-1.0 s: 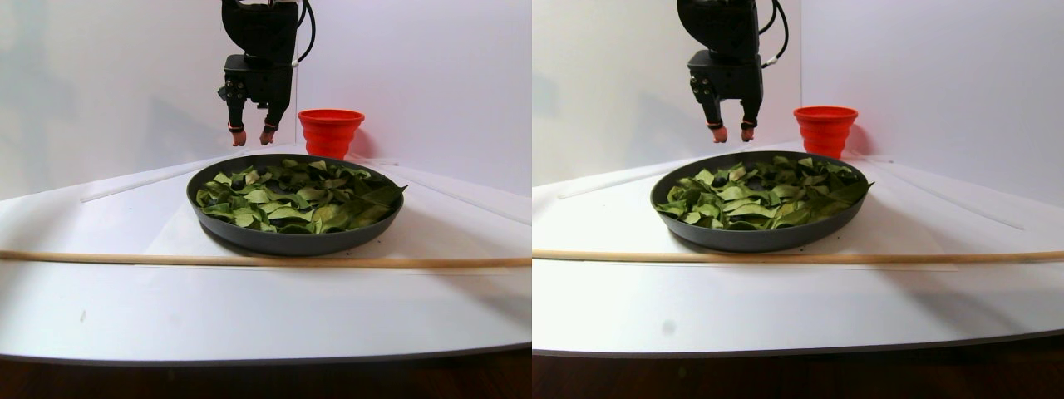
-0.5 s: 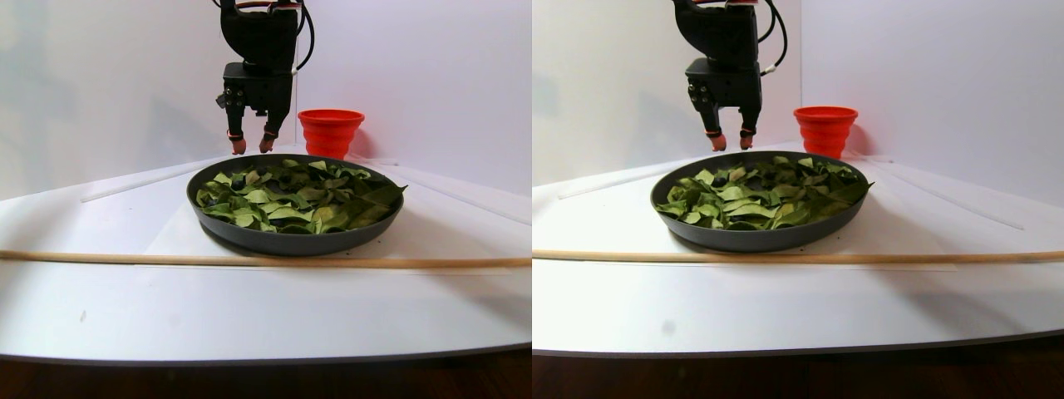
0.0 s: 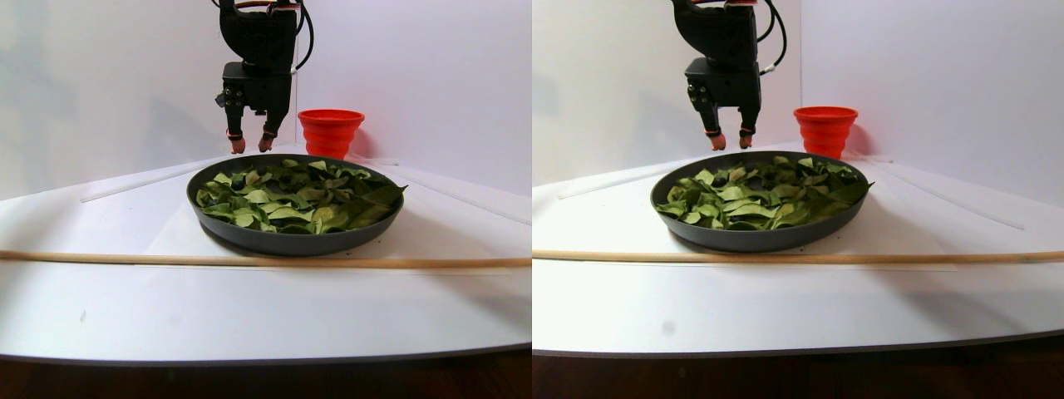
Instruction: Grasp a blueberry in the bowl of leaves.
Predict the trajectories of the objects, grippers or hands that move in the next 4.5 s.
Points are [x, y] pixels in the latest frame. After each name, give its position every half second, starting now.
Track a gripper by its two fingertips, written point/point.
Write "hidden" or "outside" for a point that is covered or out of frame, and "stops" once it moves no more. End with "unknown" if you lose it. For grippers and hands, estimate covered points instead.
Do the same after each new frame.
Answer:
left gripper: [239, 153]/[264, 151] [234, 160]/[261, 158] [230, 168]/[257, 166] [227, 174]/[256, 173] [224, 181]/[254, 181] stops
right gripper: [720, 150]/[745, 148] [715, 156]/[742, 155] [711, 164]/[738, 163] [708, 171]/[737, 170] [705, 179]/[736, 179] stops

